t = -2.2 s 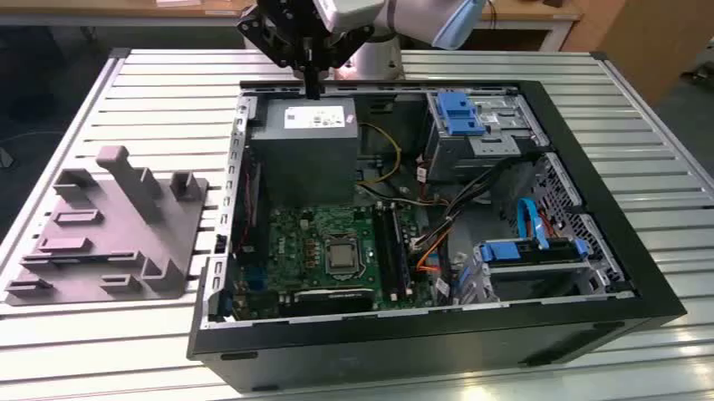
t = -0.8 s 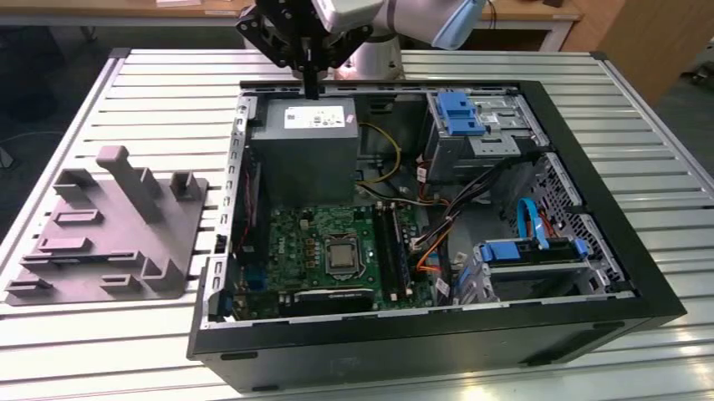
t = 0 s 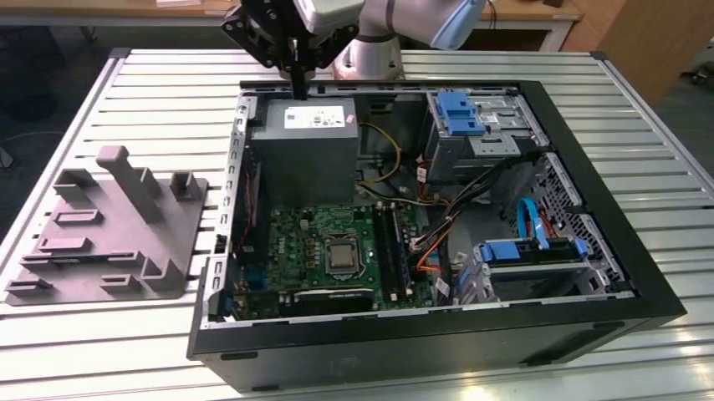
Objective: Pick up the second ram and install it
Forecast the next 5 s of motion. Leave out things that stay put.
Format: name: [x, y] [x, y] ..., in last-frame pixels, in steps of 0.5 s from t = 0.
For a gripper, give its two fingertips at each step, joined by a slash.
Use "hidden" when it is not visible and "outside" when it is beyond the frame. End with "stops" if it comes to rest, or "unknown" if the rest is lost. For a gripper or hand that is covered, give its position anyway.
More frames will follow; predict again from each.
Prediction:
gripper: [303, 102]/[302, 102] [292, 102]/[292, 102] [278, 103]/[277, 103] [262, 104]/[262, 104] [248, 104]/[248, 104] [236, 105]/[236, 105] [223, 106]/[223, 106] [210, 108]/[210, 108] [198, 110]/[198, 110] [189, 112]/[188, 112] [180, 115]/[180, 115]

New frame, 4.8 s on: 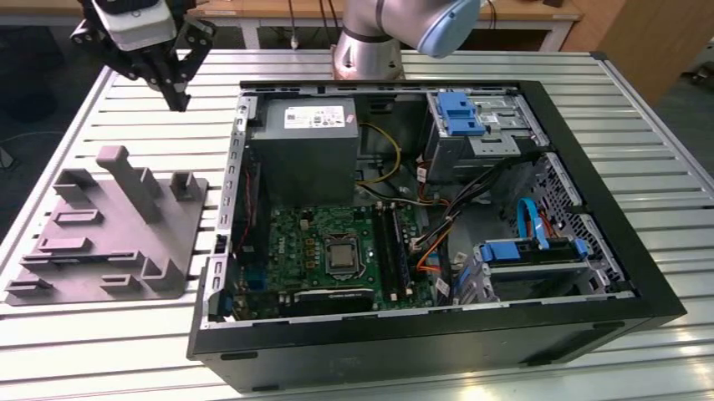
gripper: [184, 113]/[183, 113] [175, 116]/[174, 116] [164, 119]/[163, 119] [150, 122]/[150, 122] [142, 125]/[141, 125] [135, 129]/[135, 129] [128, 134]/[127, 134] [120, 139]/[120, 139] [112, 146]/[112, 146] [103, 154]/[103, 154] [94, 161]/[94, 161]

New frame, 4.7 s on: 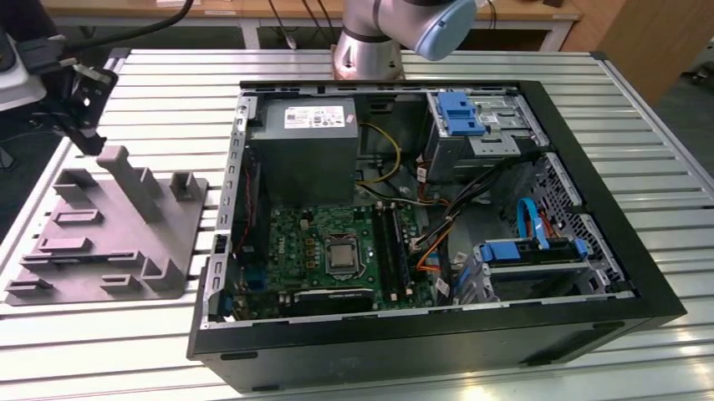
gripper: [100, 157]/[99, 157] [91, 165]/[91, 165] [83, 174]/[82, 174] [74, 184]/[73, 184] [68, 193]/[68, 193] [66, 203]/[66, 203] [69, 210]/[69, 210] [73, 215]/[72, 215] [73, 216]/[73, 216] [72, 219]/[72, 219] [74, 223]/[73, 223]

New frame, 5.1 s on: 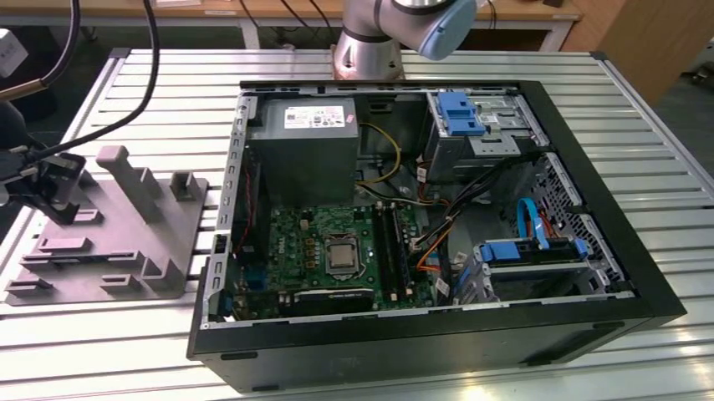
gripper: [74, 224]/[74, 224] [77, 229]/[76, 229] [78, 234]/[77, 234] [76, 238]/[76, 238] [77, 243]/[76, 243] [79, 249]/[78, 249] [82, 252]/[81, 252] stops

